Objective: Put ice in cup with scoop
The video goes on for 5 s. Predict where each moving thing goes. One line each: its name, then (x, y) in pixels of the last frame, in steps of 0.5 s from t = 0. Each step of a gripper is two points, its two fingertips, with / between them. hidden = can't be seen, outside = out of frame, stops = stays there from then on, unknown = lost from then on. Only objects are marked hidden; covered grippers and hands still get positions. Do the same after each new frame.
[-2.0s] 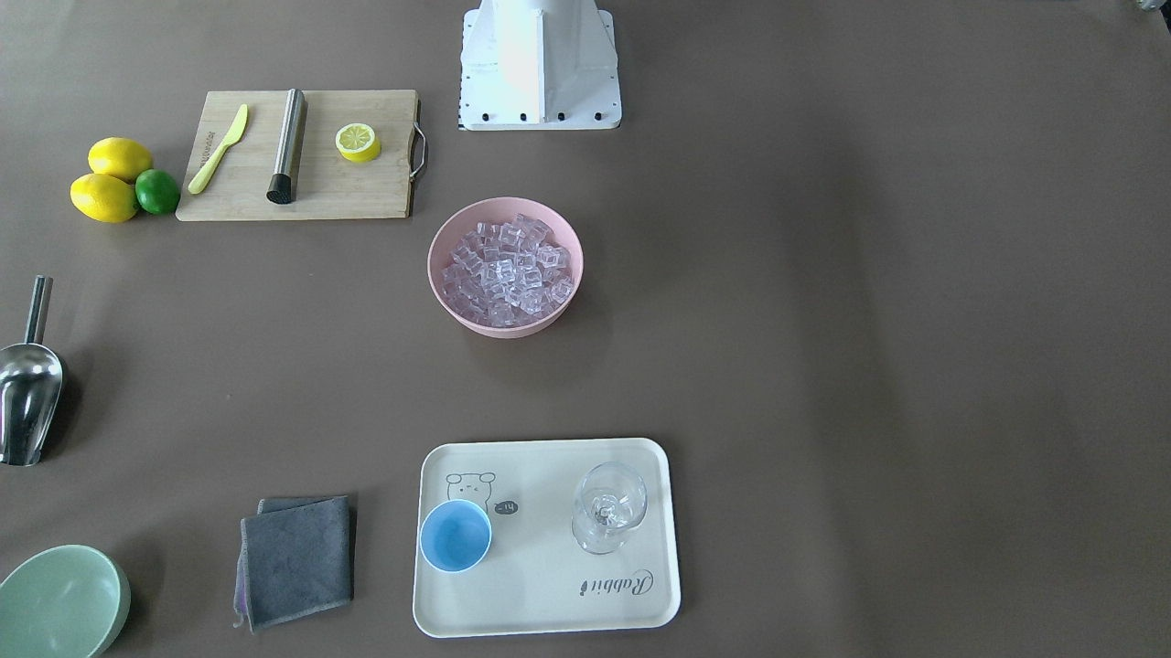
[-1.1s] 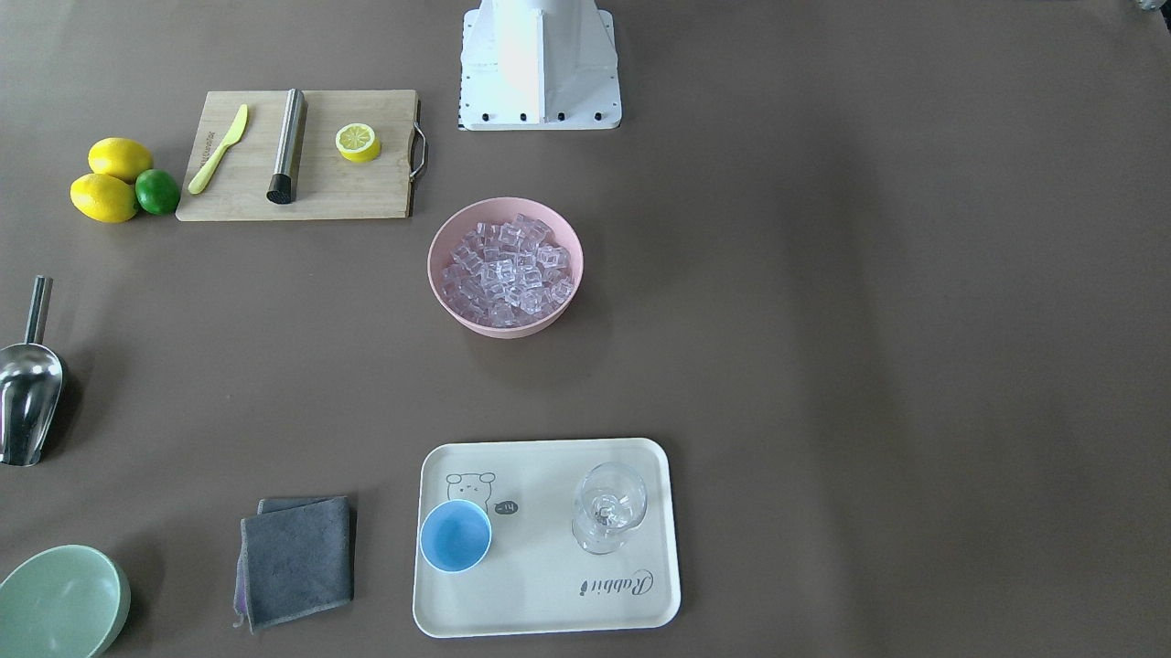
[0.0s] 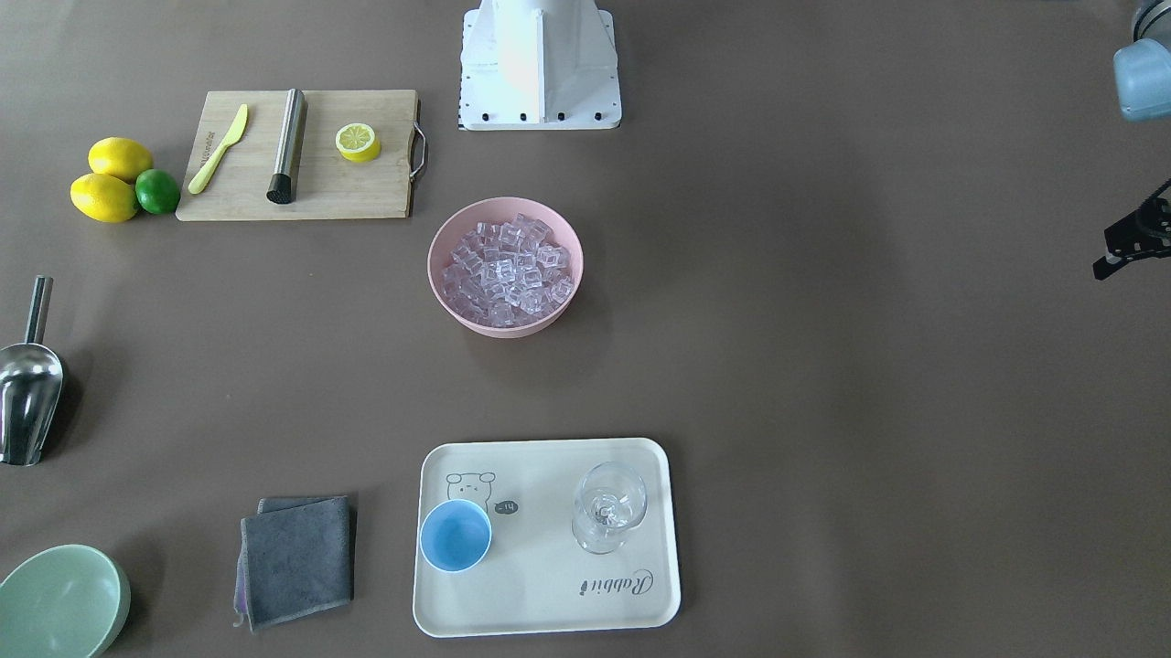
metal scoop: (27, 380) (27, 380) (27, 380) (27, 380) (27, 380) (27, 378) (27, 372) (78, 350) (165, 317) (252, 284) (304, 261)
robot's left gripper: outside/(1102, 273) (1025, 312)/(957, 273) (868, 319)/(817, 269) (773, 336)/(736, 283) (696, 333)/(671, 278) (635, 320)/(615, 266) (609, 320)/(592, 268) stops
robot's right gripper: outside outside (32, 305)/outside (59, 314)/outside (70, 314)/(22, 319) (72, 302)/(57, 304) (53, 284)/(35, 286) (74, 295)/(55, 305) (117, 287)/(105, 301) (164, 264)/(156, 280) (207, 214)/(202, 231)

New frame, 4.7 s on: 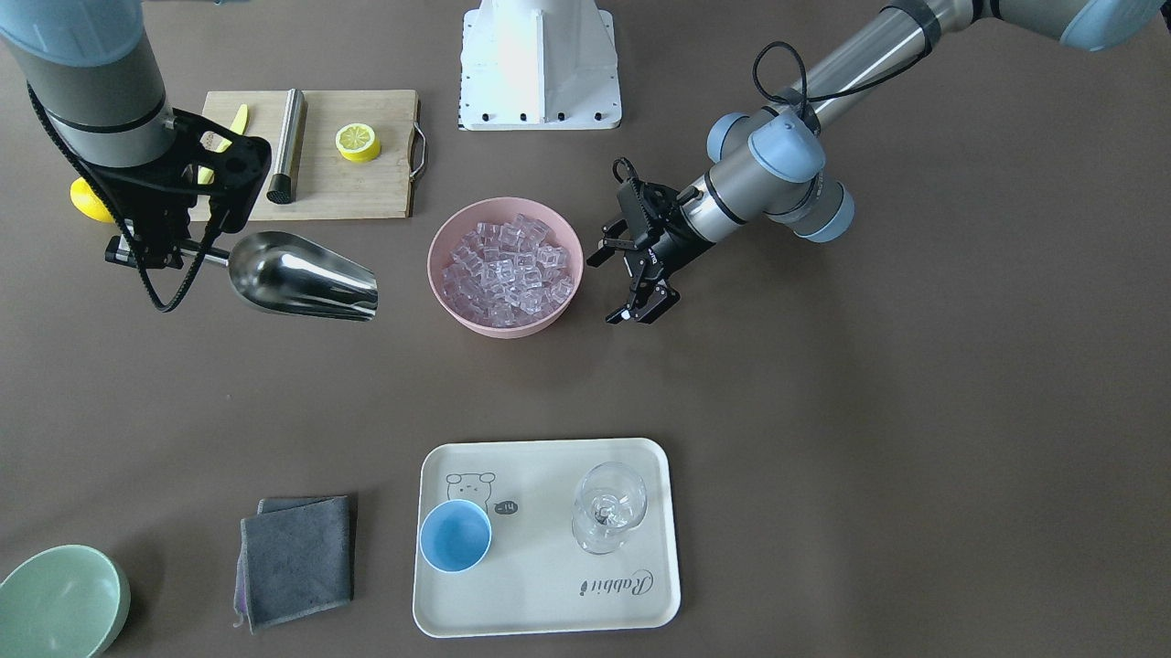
metal scoop: (284, 272) (315, 255) (347, 238) (378, 239) (404, 249) (422, 257) (432, 261) (442, 264) (451, 273) (460, 282) (459, 273)
clear ice cube: (543, 292) (543, 292) (543, 292) (543, 292) (545, 292) (545, 293) (544, 295) (544, 297) (554, 308) (568, 321) (570, 356)
robot's right gripper: (185, 247)/(177, 263) (206, 207)/(202, 224) (252, 212)/(250, 229) (293, 216)/(292, 233) (314, 223)/(313, 240) (343, 234)/(342, 250) (372, 239)/(371, 254) (374, 247)/(372, 261) (369, 251)/(365, 264) (387, 262)/(382, 274) (375, 248)/(370, 260)

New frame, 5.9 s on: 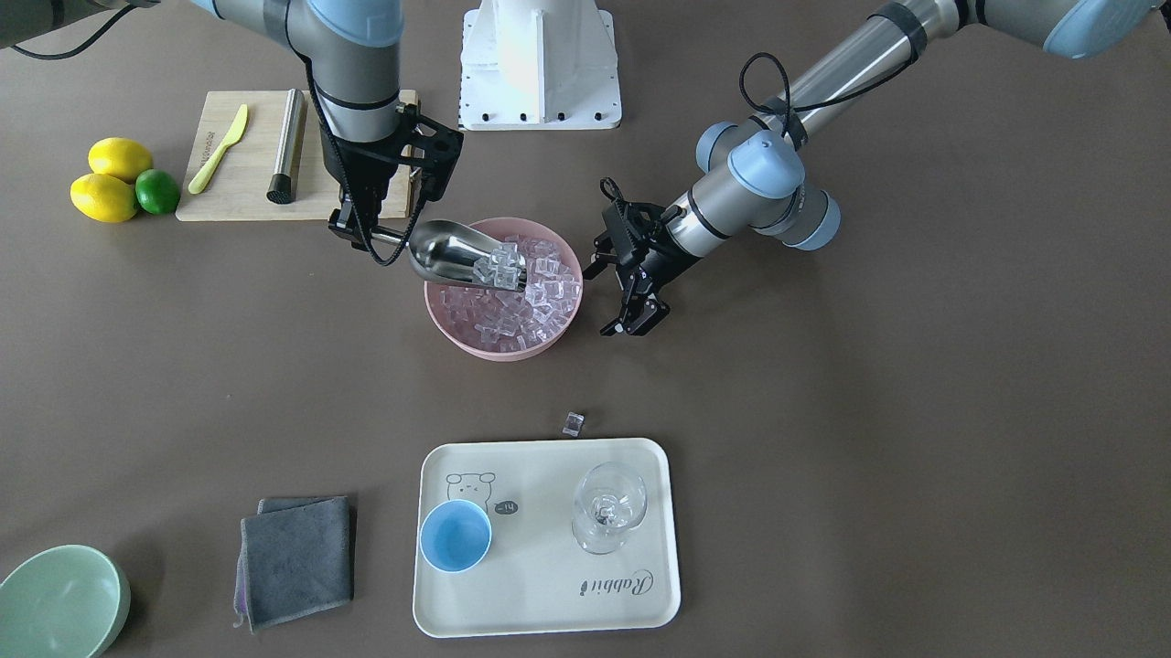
metal scoop: (454, 252) (469, 233) (481, 223) (461, 277) (442, 331) (418, 399) (392, 472) (396, 460) (401, 469) (404, 476) (405, 480)
robot's left gripper: (599, 334)/(581, 282) (611, 334)/(593, 282) (627, 334)/(607, 282) (631, 336)/(611, 285) (635, 338)/(614, 287) (636, 340)/(615, 288) (639, 343)/(618, 291) (718, 372)/(690, 315) (891, 405)/(847, 346) (1075, 411)/(1011, 362) outside
robot's right gripper: (370, 235)/(364, 247) (372, 226)/(366, 237) (413, 220)/(406, 231) (420, 233)/(412, 244) (396, 268)/(385, 280) (358, 337)/(343, 348) (358, 371)/(341, 381) (344, 348)/(327, 358) (340, 364)/(323, 375) (344, 377)/(327, 388) (340, 380)/(322, 392)

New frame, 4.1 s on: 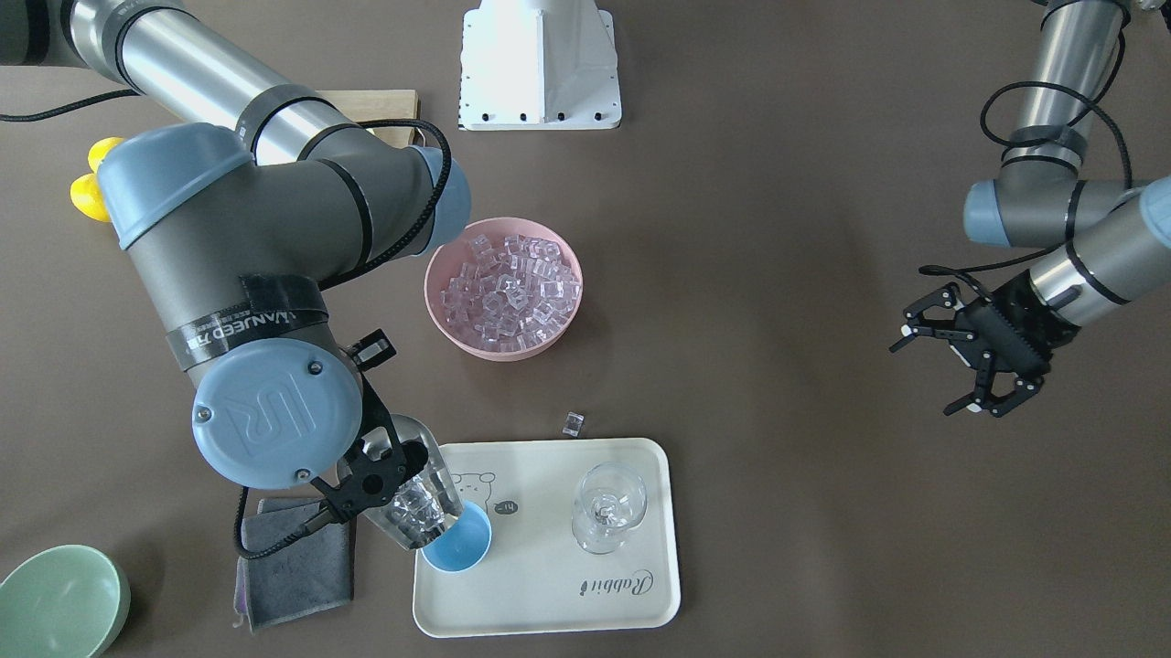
metal scoop: (403, 473) (404, 477) (406, 481) (364, 491) (294, 506) (159, 445) (37, 385) (31, 353) (74, 362) stops
robot's left gripper: (951, 410)/(901, 353) (1131, 406)/(1062, 363) outside outside outside outside outside outside stops
robot's right gripper: (341, 368)/(324, 379) (343, 379)/(325, 391) (339, 380)/(322, 392) (337, 374)/(320, 386) (242, 382)/(221, 394) (97, 335)/(72, 342) (64, 282)/(43, 284) (65, 270)/(47, 271) (98, 286)/(82, 288) (106, 298)/(91, 301) (126, 294)/(81, 303)

